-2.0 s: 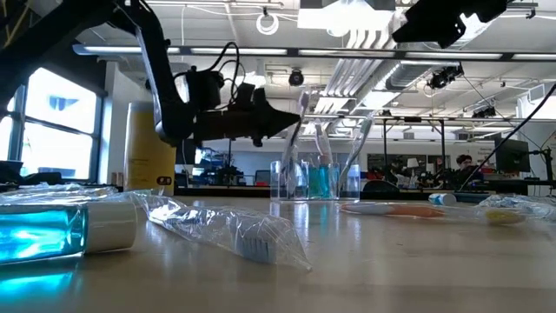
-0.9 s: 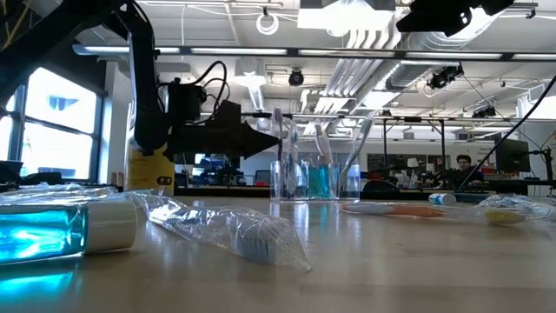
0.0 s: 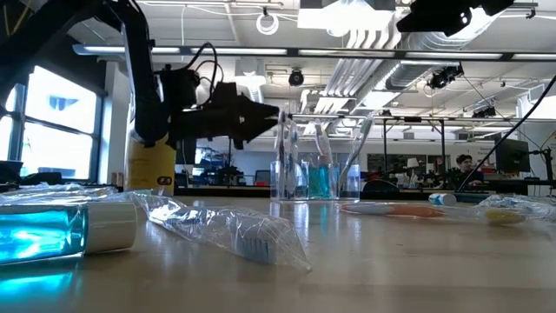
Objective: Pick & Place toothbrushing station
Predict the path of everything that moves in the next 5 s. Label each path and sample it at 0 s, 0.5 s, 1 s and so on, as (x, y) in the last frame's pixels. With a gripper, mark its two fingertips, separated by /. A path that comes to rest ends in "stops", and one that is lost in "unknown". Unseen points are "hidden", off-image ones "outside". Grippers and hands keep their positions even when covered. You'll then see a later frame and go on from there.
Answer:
robot's left gripper: (277, 121)/(278, 110) (278, 100)/(277, 88) (240, 85)/(231, 65) (117, 54)/(80, 1) (120, 16)/outside (120, 60)/outside (113, 108)/(70, 24) (137, 80)/outside (183, 91)/(180, 34) (189, 89)/(193, 12) (166, 31)/outside
robot's right gripper: (411, 13)/(399, 29) (412, 15)/(399, 31) (398, 22)/(388, 32) outside/(363, 9) (369, 8)/(354, 17) (368, 5)/(355, 19) outside/(368, 6) outside outside outside outside

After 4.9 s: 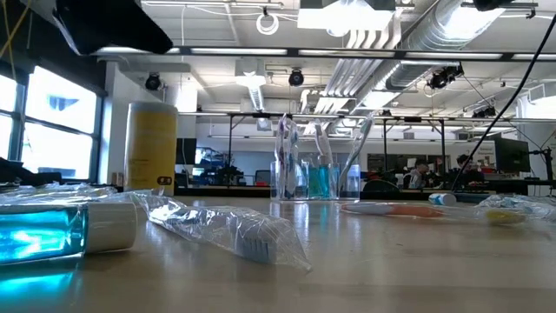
teal mouthwash bottle: (57, 231) (57, 231) (57, 231) (57, 231) (57, 231) (53, 225) (50, 222) hidden hidden hidden hidden
robot's left gripper: (172, 52)/outside (127, 90)/(113, 54) (41, 155)/(10, 152) (53, 157)/(13, 143) (18, 226)/outside outside (15, 178)/outside outside outside outside outside

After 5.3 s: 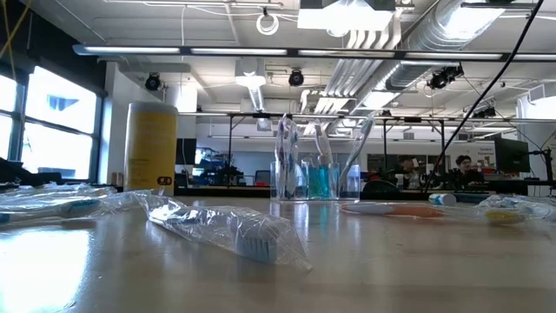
teal mouthwash bottle: hidden hidden hidden hidden (434, 10) (392, 14) (355, 56) (342, 90) (335, 115) (331, 135) (330, 160)
robot's left gripper: outside outside outside outside (369, 15)/outside (228, 75)/(217, 88) (176, 157)/(164, 176) (190, 176)/(180, 189) (211, 182)/(201, 190) (238, 173)/(227, 178) (256, 179)/(251, 182)
robot's right gripper: outside outside outside outside outside outside (363, 63)/(364, 66) (346, 75)/(349, 75) (337, 110)/(339, 110) (331, 128)/(333, 127) (333, 152)/(333, 151)

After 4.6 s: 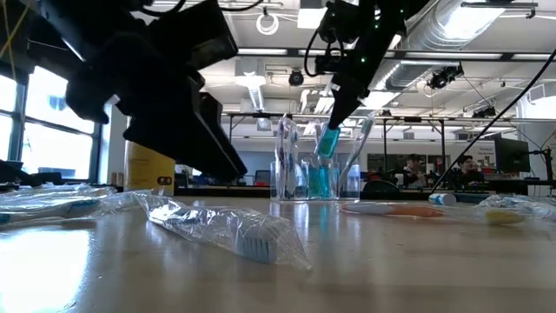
teal mouthwash bottle: (330, 136) (330, 166) (329, 174) stops
robot's left gripper: (242, 175)/(233, 179) (254, 183)/(248, 186) (244, 195)/(236, 198) (245, 195)/(236, 198) (245, 195)/(235, 199) (243, 196)/(233, 199) (242, 197)/(233, 200) (241, 198)/(231, 200) (238, 200)/(226, 204) stops
robot's right gripper: (331, 128)/(333, 128) (333, 156)/(334, 155) (334, 161)/(335, 160) (334, 161)/(335, 160) (335, 151)/(336, 145) (325, 80)/(325, 79) (368, 17)/(367, 37) (438, 104)/(455, 100) (426, 172)/(446, 170) (433, 188)/(454, 187) (436, 200)/(457, 198)

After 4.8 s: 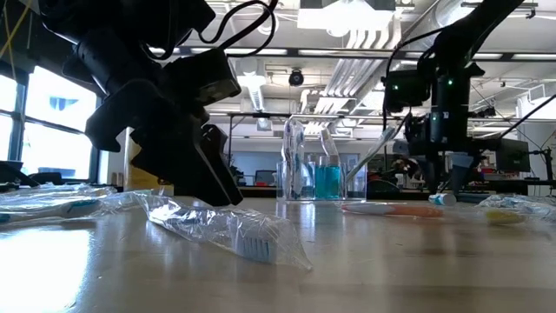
blue mouthwash bottle: (442, 199) (438, 199) (436, 198) (456, 194) (481, 159) (449, 94) (386, 34) (350, 33) (336, 64) (332, 85) (329, 106)
robot's left gripper: (236, 202)/(224, 206) (236, 203)/(223, 207) (236, 203)/(223, 207) (236, 203)/(223, 207) (237, 201)/(225, 205) (237, 201)/(225, 205) (237, 202)/(226, 204) (233, 204)/(221, 201) (230, 205)/(217, 204) (209, 181)/(189, 173) (214, 148)/(189, 141)
robot's right gripper: (436, 194)/(457, 192) (442, 204)/(463, 202) (447, 206)/(455, 206) (477, 202)/(485, 200) (509, 169)/(517, 168) (471, 104)/(477, 105) (398, 43)/(399, 41) (356, 36)/(353, 28) (351, 63)/(345, 57) (326, 78)/(319, 72) (326, 105)/(319, 101)

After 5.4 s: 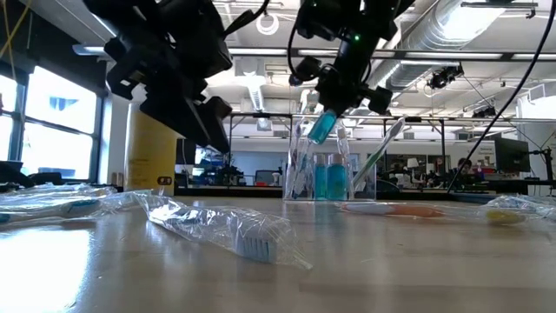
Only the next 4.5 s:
blue mouthwash bottle: (326, 123) (324, 133) (327, 140) (333, 155) (332, 177) stops
robot's left gripper: (225, 151)/(206, 144) (232, 146)/(213, 141) (229, 146)/(208, 139) (228, 145)/(206, 137) (228, 145)/(206, 137) (228, 145)/(206, 137) (231, 130)/(209, 113) (227, 83)/(194, 46) (196, 138)/(191, 121) (137, 148)/(148, 150)
robot's right gripper: (337, 115)/(329, 111) (333, 129)/(326, 126) (342, 133)/(335, 130) (348, 136)/(339, 134) (350, 141)/(333, 135) (331, 113)/(318, 104) (326, 41)/(327, 33) (358, 24)/(357, 26) (450, 52)/(449, 57) (436, 122)/(438, 125)

